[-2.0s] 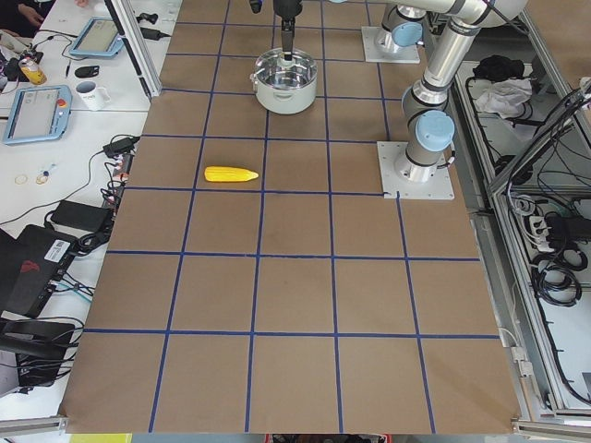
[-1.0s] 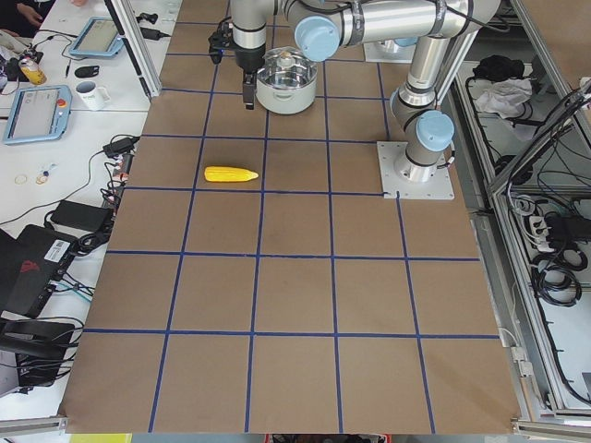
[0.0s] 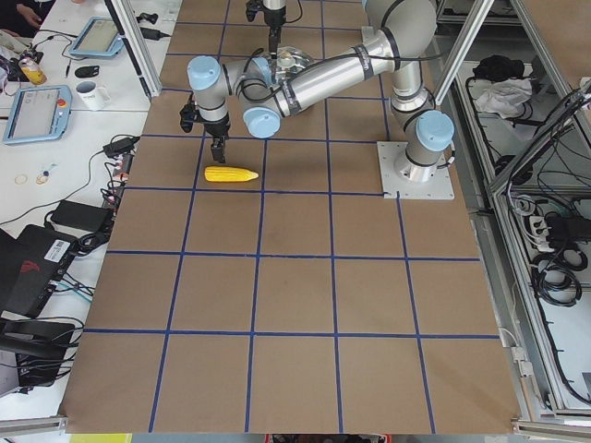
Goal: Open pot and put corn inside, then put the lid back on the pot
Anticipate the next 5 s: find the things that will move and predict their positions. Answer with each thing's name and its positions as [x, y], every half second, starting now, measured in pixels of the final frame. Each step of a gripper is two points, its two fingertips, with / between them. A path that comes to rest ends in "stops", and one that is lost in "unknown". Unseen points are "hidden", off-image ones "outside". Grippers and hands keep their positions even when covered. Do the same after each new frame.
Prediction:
yellow corn cob: [230, 174] [230, 175] [230, 175] [230, 174] [236, 151] [241, 119] [244, 102] [254, 78] [266, 53] [275, 51] [281, 59]
glass pot lid: [286, 67] [286, 67] [286, 67] [286, 67] [286, 66] [285, 52] [285, 21] hidden hidden hidden hidden
robot's left gripper: [223, 162]/[226, 141] [225, 178]/[227, 157] [231, 185]/[231, 166] [232, 183]/[231, 169] [239, 156]/[238, 147] [243, 124]/[243, 117] [247, 101]/[246, 94] [256, 67]/[256, 60] [267, 54]/[267, 48] [275, 54]/[275, 48] [283, 63]/[283, 58]
robot's right gripper: [274, 58]/[277, 44] [276, 65]/[279, 51] [280, 64]/[283, 50] [281, 64]/[284, 54] [282, 64]/[284, 56] [279, 47]/[281, 40] [278, 0]/outside outside outside stops

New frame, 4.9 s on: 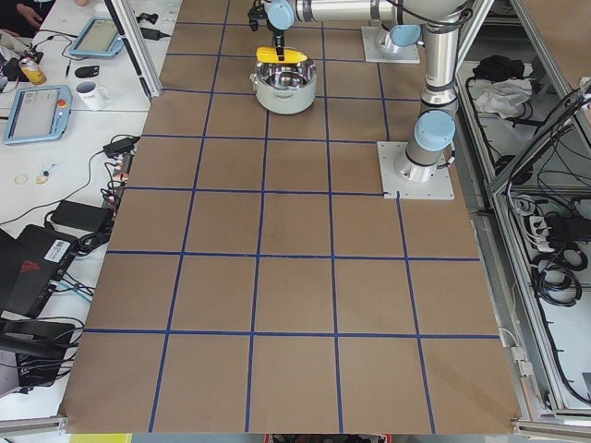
yellow corn cob: [281, 56] [282, 67] [283, 77] stops
glass pot lid: hidden hidden hidden hidden [287, 37] [287, 45] [287, 53] [287, 61] [288, 63] stops
robot's left gripper: [282, 61]/[282, 56] [284, 65]/[283, 59] [285, 65]/[284, 50] [274, 68]/[273, 52] [253, 87]/[252, 69] [254, 77]/[252, 59] [253, 75]/[252, 56] stops
robot's right gripper: outside outside outside outside [281, 21]/[283, 13] [277, 48]/[279, 40] [278, 55]/[280, 47] [281, 58]/[283, 50] stops

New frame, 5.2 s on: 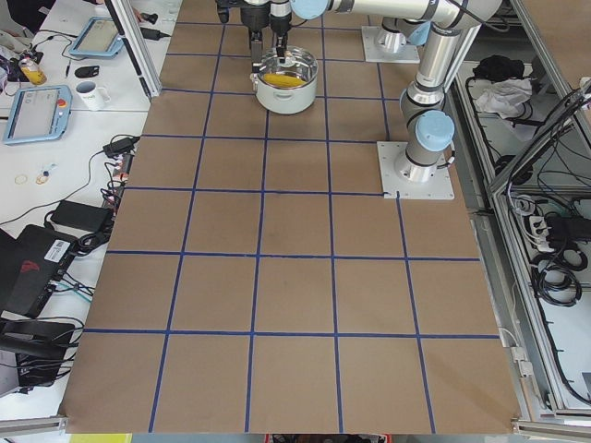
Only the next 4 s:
robot's right gripper: [281, 63]/[283, 55] [280, 63]/[282, 55] [280, 63]/[281, 55] [278, 63]/[281, 49] [286, 32]/[289, 18] [291, 6]/outside outside stops

